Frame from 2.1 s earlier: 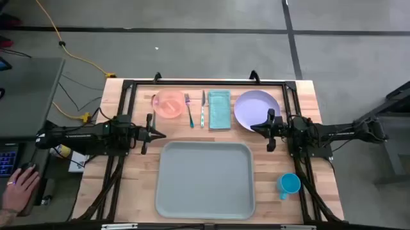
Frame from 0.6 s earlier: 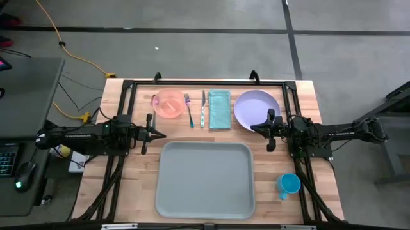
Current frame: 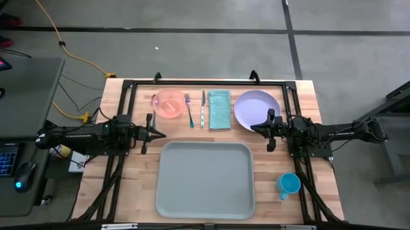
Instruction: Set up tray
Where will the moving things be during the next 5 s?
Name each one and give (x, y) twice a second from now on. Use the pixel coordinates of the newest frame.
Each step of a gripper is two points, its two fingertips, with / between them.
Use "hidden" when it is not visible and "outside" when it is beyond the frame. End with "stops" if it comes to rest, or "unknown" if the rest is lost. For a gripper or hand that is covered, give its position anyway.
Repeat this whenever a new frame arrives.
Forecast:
robot's left gripper: (166, 136)/(166, 138) (167, 130)/(167, 131) (166, 122)/(166, 124) stops
robot's right gripper: (250, 127)/(250, 127) (250, 127)/(250, 127) (250, 127)/(250, 127) (260, 116)/(260, 116) (262, 103)/(262, 103) (278, 99)/(278, 99) (274, 129)/(274, 129) (278, 158)/(278, 158) (273, 178)/(273, 178) (285, 181)/(285, 181) (281, 184)/(286, 183)

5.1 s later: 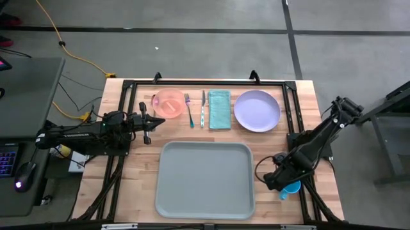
blue mug: (289, 185) (289, 185) (289, 184) (289, 183) (276, 172) (251, 155) (244, 147) (243, 148) (244, 151) stops
robot's right gripper: (282, 184)/(289, 182) (275, 184)/(284, 182) (276, 183)/(282, 181) (279, 182)/(280, 182) (269, 171)/(269, 171) (241, 154)/(241, 154) (239, 152)/(239, 152) (239, 151)/(239, 151) (241, 159)/(241, 159) stops

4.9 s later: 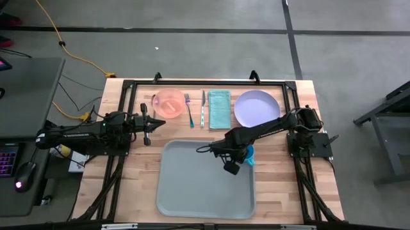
robot's right gripper: (241, 159)/(241, 159) (239, 160)/(241, 158) (237, 159)/(241, 153) (238, 132)/(244, 127) (240, 115)/(245, 111) (240, 122)/(244, 117) (236, 120)/(240, 116) (235, 119)/(240, 113) (236, 120)/(241, 115) (247, 130)/(252, 126) (245, 128)/(246, 126)

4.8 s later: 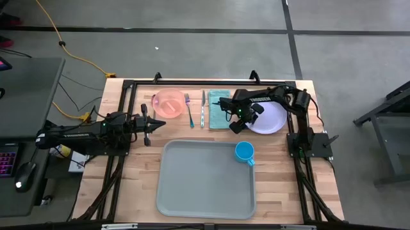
lavender plate: (264, 113) (263, 113) (255, 105) (234, 104) (201, 119) (208, 165) (225, 182) (225, 182) (230, 186) stops
robot's right gripper: (245, 129)/(249, 126) (245, 128)/(245, 128) (240, 115)/(240, 115) (224, 112)/(224, 112) (198, 140)/(198, 140) (211, 193)/(211, 193) (213, 200)/(213, 200) (207, 199)/(207, 199) (211, 202)/(211, 202) (210, 204)/(211, 203) (204, 206)/(209, 203)

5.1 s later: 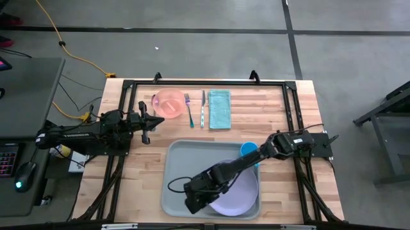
robot's left gripper: (164, 119)/(165, 120) (165, 122)/(165, 124) (164, 115)/(164, 117) (160, 96)/(161, 97) (151, 91)/(152, 92) (154, 92)/(155, 93) (158, 90)/(162, 96) (156, 90)/(162, 98) (158, 94)/(163, 101) (162, 95)/(166, 100) (164, 96)/(164, 97)
robot's right gripper: (199, 206)/(204, 203) (178, 166)/(182, 163) (226, 112)/(230, 109) (264, 103)/(266, 102) (262, 123)/(263, 122) (257, 128)/(259, 127) stops

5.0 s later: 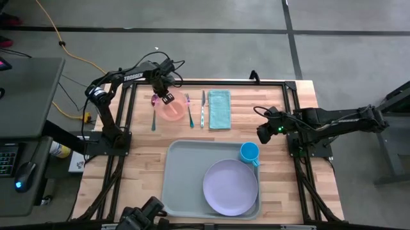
translucent pink bowl: (171, 105) (173, 105) (175, 104) (179, 101) (185, 113) (204, 151) (217, 170) (221, 176) (224, 180) (227, 184) (229, 187)
robot's left gripper: (164, 96)/(164, 97) (165, 95)/(165, 96) (172, 95)/(172, 95) (177, 82)/(177, 82) (183, 89)/(183, 89) (210, 136)/(210, 136) (223, 156)/(223, 156) (231, 158)/(231, 158) (230, 162)/(230, 163) (240, 165)/(239, 168) (239, 168)/(238, 173)
robot's right gripper: (257, 128)/(259, 127) (257, 128)/(259, 126) (257, 127)/(259, 125) (257, 126)/(259, 125) (257, 126)/(259, 124) (257, 126)/(259, 124) (266, 121)/(269, 120) (268, 117)/(271, 117) stops

